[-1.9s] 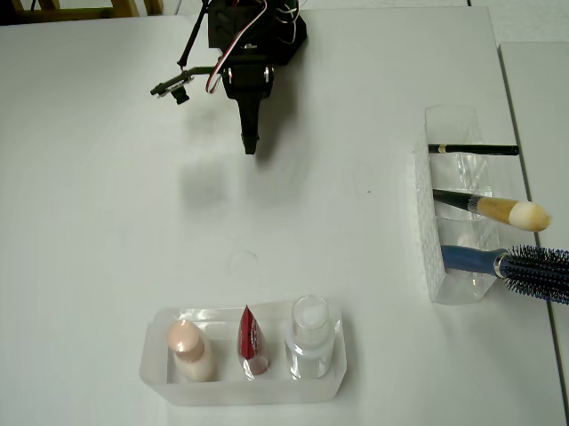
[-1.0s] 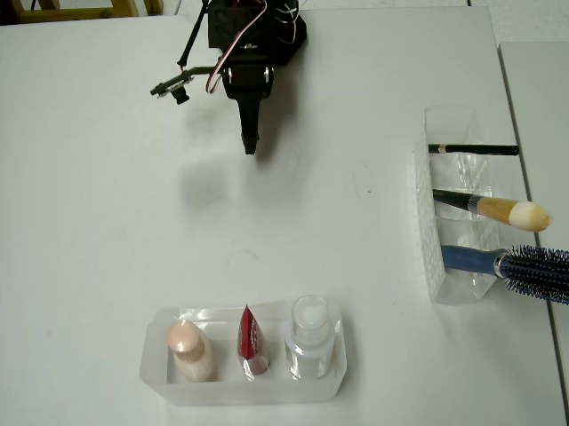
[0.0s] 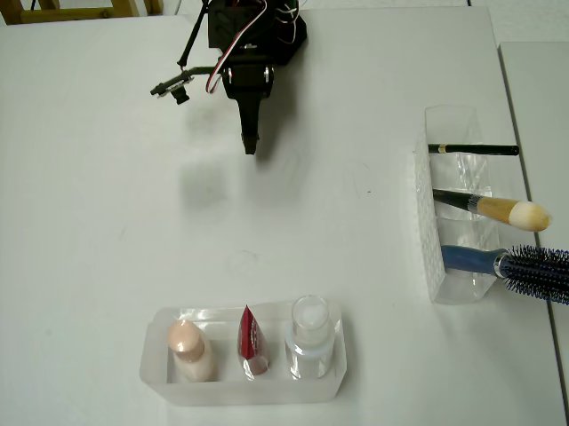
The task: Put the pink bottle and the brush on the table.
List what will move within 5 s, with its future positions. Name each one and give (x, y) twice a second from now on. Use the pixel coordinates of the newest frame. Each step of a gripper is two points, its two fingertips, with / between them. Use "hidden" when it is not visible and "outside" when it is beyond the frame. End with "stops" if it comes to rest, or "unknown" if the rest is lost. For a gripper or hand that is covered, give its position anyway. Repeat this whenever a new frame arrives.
gripper: (250, 153)/(250, 153) (250, 153)/(250, 153) (250, 153)/(250, 153) (251, 153)/(251, 153) (251, 153)/(251, 153) (249, 152)/(249, 152) (243, 140)/(243, 140) (237, 130)/(237, 130) (218, 144)/(218, 144) (211, 167)/(211, 167) (207, 200)/(207, 200)

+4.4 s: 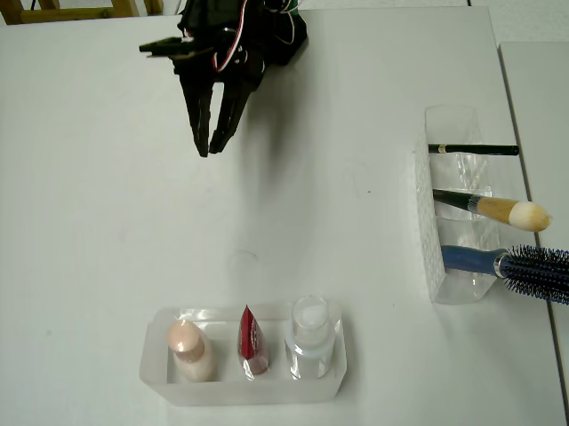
gripper: (213, 159)/(213, 159) (207, 192)/(207, 192) (205, 230)/(205, 230) (187, 250)/(187, 250) (157, 278)/(176, 281) (152, 298)/(205, 308) (143, 322)/(208, 335) (142, 347)/(213, 361) (143, 361)/(212, 374) (144, 366)/(198, 377) (164, 372)/(198, 377)

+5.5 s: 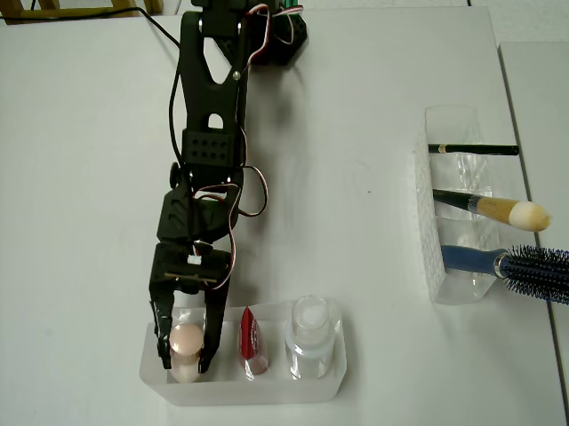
pink nail polish bottle: (185, 353) (183, 333) (181, 312) (179, 291) (176, 235) (148, 186) (109, 149) (81, 123) (58, 104) (62, 106) (68, 111)
gripper: (166, 372)/(187, 375) (160, 369)/(179, 372) (150, 349)/(170, 352) (158, 306)/(179, 309) (165, 245)/(185, 248) (132, 197)/(150, 203) (83, 157)/(98, 166) (52, 124)/(64, 135) (31, 98)/(41, 110) (32, 95)/(40, 108) (39, 101)/(45, 112)

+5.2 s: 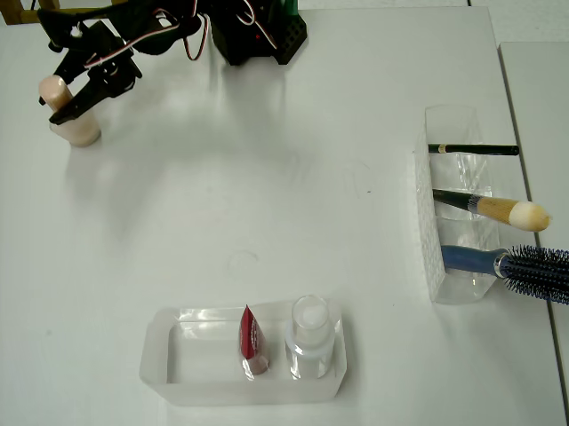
gripper: (38, 101)/(44, 112) (30, 97)/(37, 109) (37, 104)/(44, 116) (38, 106)/(45, 118) (44, 109)/(61, 138) (49, 105)/(78, 155) (49, 102)/(88, 162) (38, 91)/(84, 156) (29, 69)/(82, 135) (45, 75)/(107, 135) (88, 115)/(164, 155)

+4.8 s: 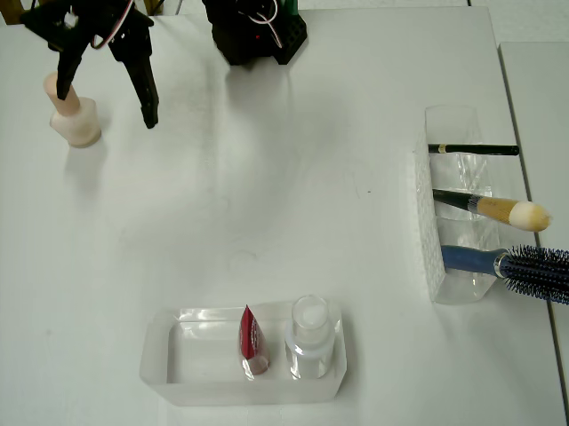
gripper: (64, 97)/(132, 145) (141, 139)/(227, 163) (244, 180)/(336, 175) (368, 208)/(434, 181) (459, 213)/(506, 178) (481, 230)/(524, 193) (480, 247)/(527, 210) (488, 251)/(524, 222) (503, 247)/(527, 226) (503, 244)/(510, 239) (503, 240)/(509, 236)

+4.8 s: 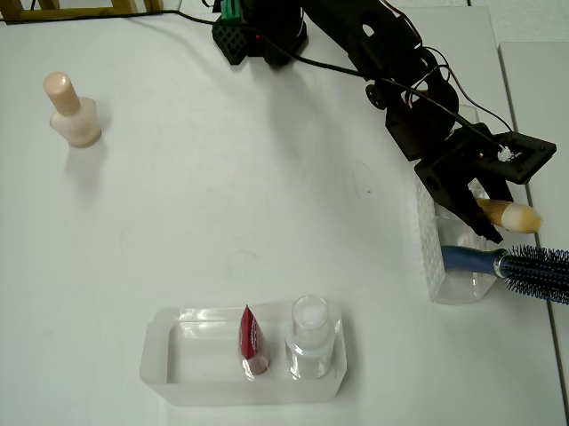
makeup brush with cream tip: (489, 210) (485, 181) (481, 151) (415, 131) (296, 130) (226, 127) (156, 123) (134, 125) (124, 128) (121, 139) (118, 149)
gripper: (502, 244)/(507, 239) (504, 225)/(509, 221) (494, 182)/(499, 178) (427, 166)/(433, 163) (287, 162)/(294, 161) (204, 144)/(211, 144) (148, 151)/(154, 152) (112, 146)/(118, 147) (108, 151)/(114, 152) (111, 161)/(116, 162) (103, 178)/(108, 179)

